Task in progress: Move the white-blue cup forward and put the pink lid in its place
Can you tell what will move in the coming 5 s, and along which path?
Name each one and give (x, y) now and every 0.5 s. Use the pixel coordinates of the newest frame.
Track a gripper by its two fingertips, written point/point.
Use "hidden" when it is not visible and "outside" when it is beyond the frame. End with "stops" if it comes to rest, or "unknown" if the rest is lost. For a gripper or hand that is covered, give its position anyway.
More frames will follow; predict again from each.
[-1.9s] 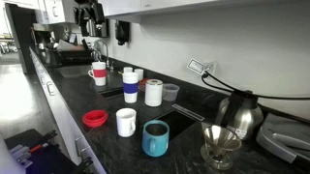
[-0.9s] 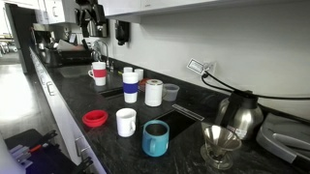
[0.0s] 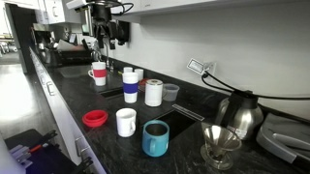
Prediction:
gripper: (112, 50)/(102, 49) (117, 53)/(112, 51) (115, 60)/(113, 57) (115, 61)/(114, 57) (120, 73)/(122, 68) (122, 76)/(125, 70) (122, 77)/(126, 71) (123, 80)/(129, 75) (126, 83)/(130, 78) (127, 84)/(129, 82) (124, 79)/(124, 78)

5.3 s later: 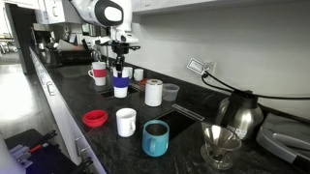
white cup with blue sleeve: (121, 83) (112, 84) (102, 84) (87, 84) (80, 85) (84, 87) (87, 88) stops
gripper: (120, 77)/(120, 77) (113, 76)/(113, 75) (103, 78)/(103, 78) (89, 78)/(89, 77) (82, 81)/(82, 80) (85, 81)/(84, 80) (92, 83)/(92, 82) (97, 81)/(94, 76) (105, 69)/(101, 62) (103, 76)/(105, 69) (93, 90)/(98, 83)

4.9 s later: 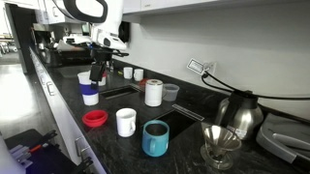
pink silicone lid: (95, 118) (95, 118) (95, 118) (95, 118) (95, 118) (95, 118) (98, 116) (114, 100) (124, 94) (128, 100) (128, 101)
gripper: (94, 89)/(99, 81) (95, 99)/(99, 91) (99, 105)/(102, 97) (97, 109)/(101, 100) (95, 111)/(99, 103) (96, 113)/(98, 109) (99, 113)/(100, 111) (115, 94)/(115, 92) (124, 91)/(123, 90) (127, 97)/(127, 96) (128, 97)/(126, 92)

